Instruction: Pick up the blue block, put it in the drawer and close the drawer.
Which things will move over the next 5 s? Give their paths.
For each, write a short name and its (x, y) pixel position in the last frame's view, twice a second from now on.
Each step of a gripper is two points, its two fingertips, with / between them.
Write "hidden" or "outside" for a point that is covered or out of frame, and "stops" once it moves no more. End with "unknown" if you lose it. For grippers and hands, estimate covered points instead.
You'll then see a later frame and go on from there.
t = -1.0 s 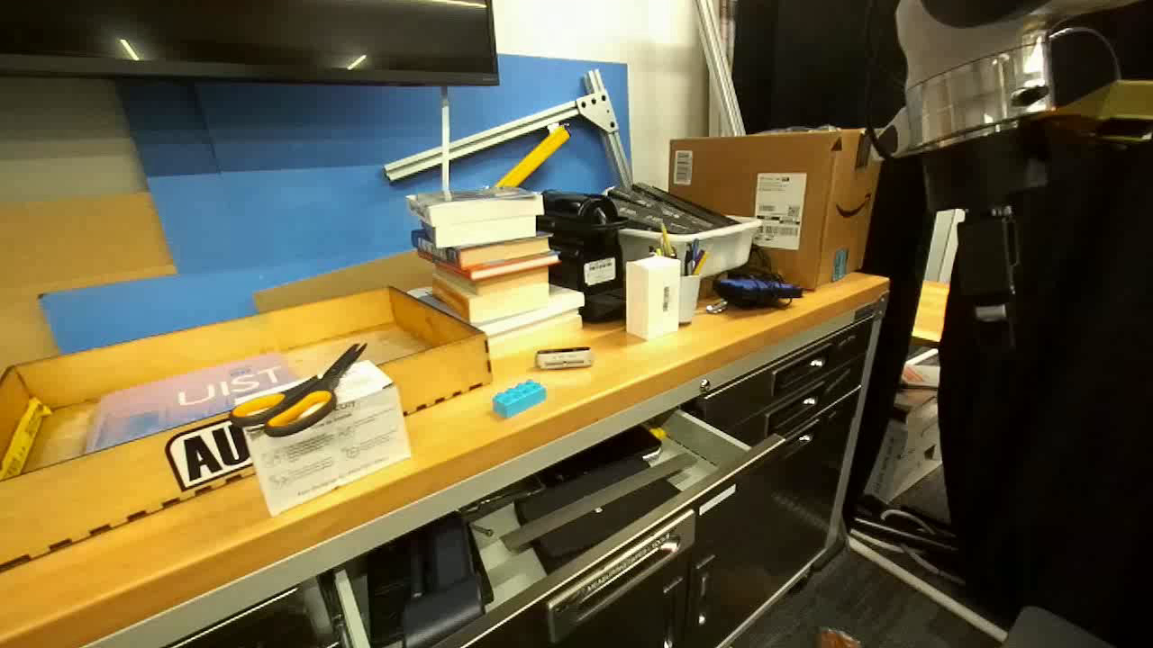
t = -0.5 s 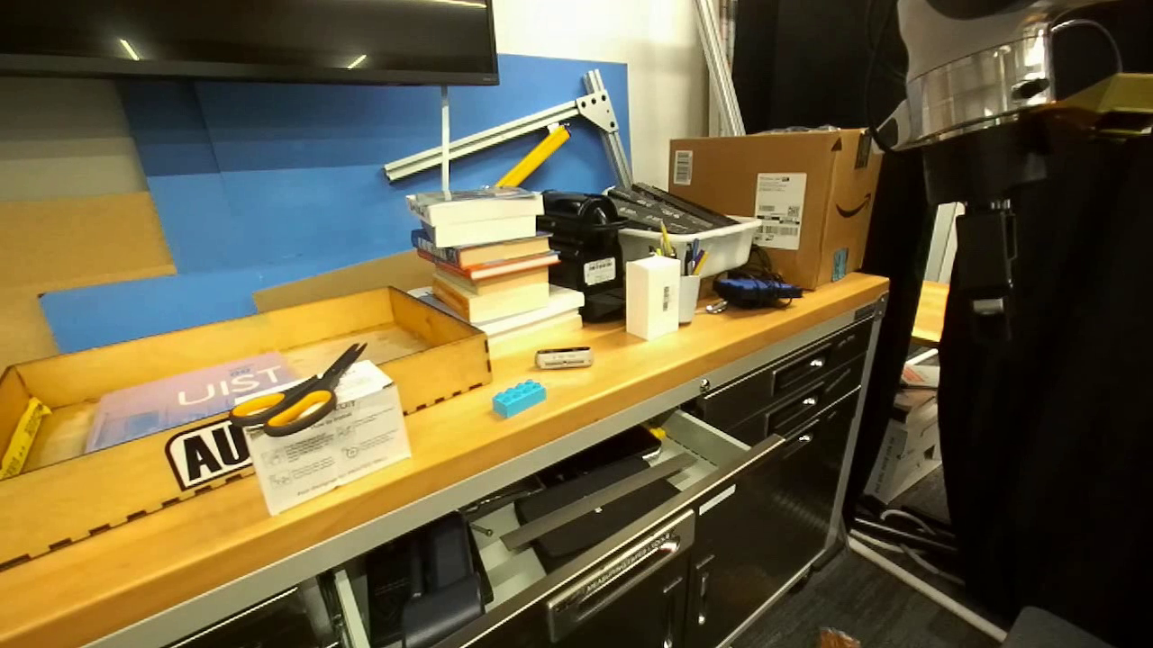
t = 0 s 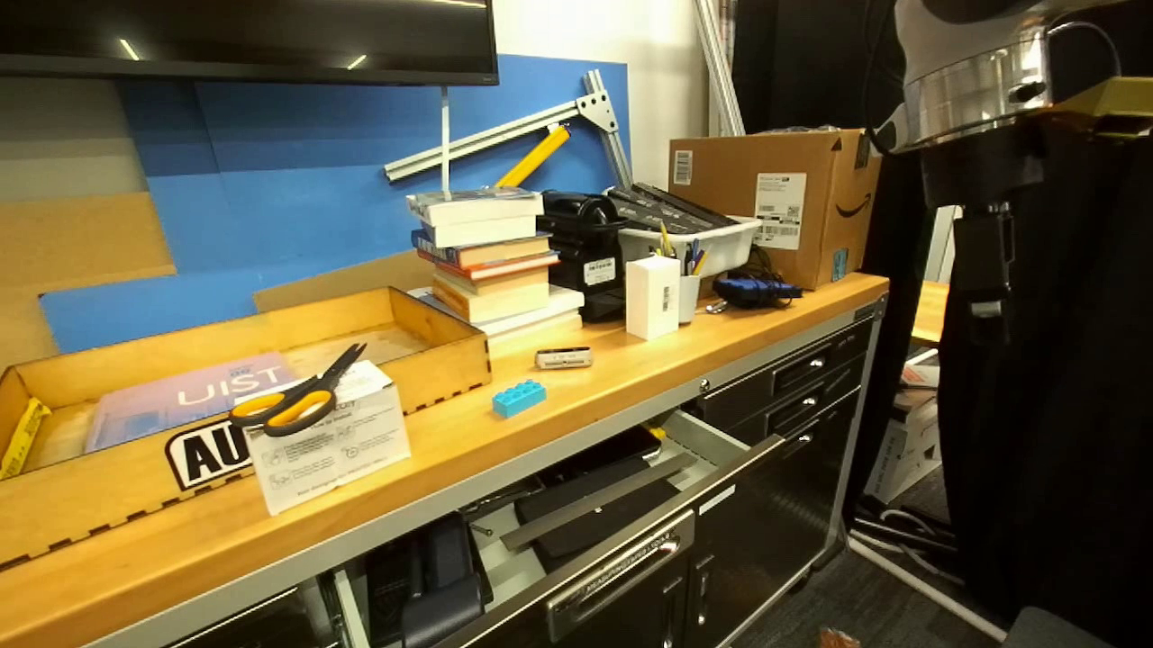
blue block: (519, 398) (519, 398) (519, 398) (519, 398) (520, 398) (520, 398) (557, 401) (594, 418) (598, 457) (602, 496) (603, 509)
gripper: (999, 319)/(993, 344) (823, 321)/(791, 351) (673, 321)/(633, 347) (600, 351)/(558, 376) (556, 383)/(511, 410) (540, 387)/(493, 414) (548, 391)/(511, 411) (624, 407)/(590, 431) (622, 464)/(584, 490) (629, 457)/(576, 490) (739, 467)/(686, 505)

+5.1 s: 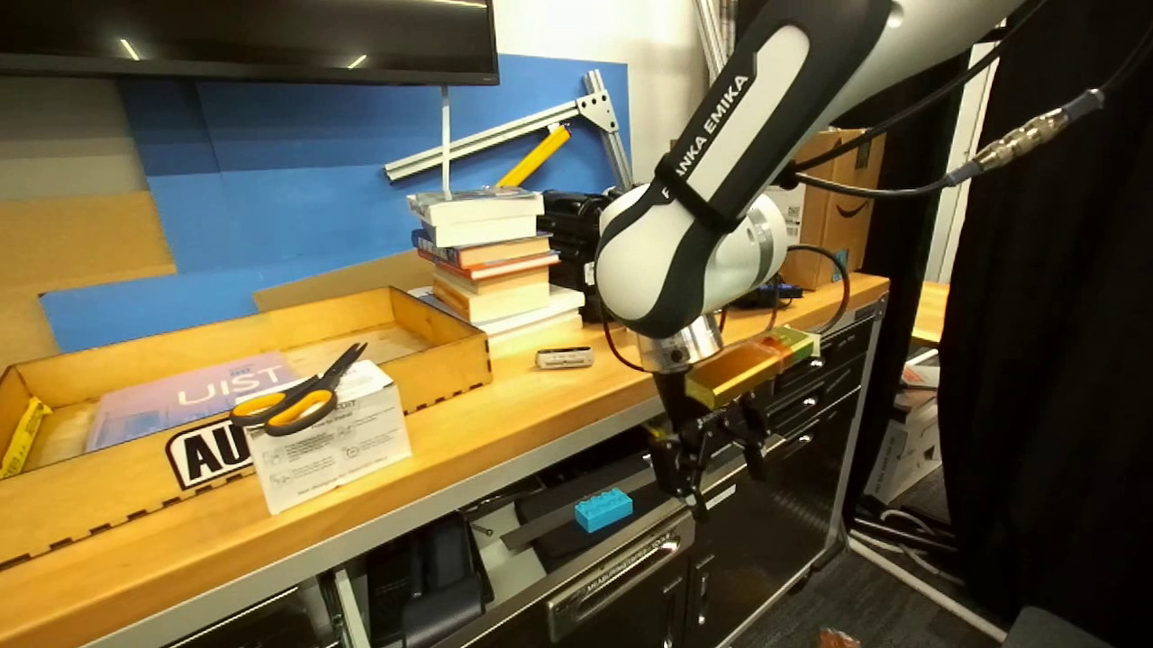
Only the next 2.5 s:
blue block: (603, 509) (598, 505) (564, 473) hidden hidden hidden
black drawer with metal handle: (562, 536) (557, 534) (531, 524) (519, 516) stops
gripper: (759, 481)/(706, 520) (728, 515)/(676, 558) (654, 490)/(600, 528) (622, 470)/(566, 500) (647, 428)/(590, 458) (669, 324)/(608, 351)

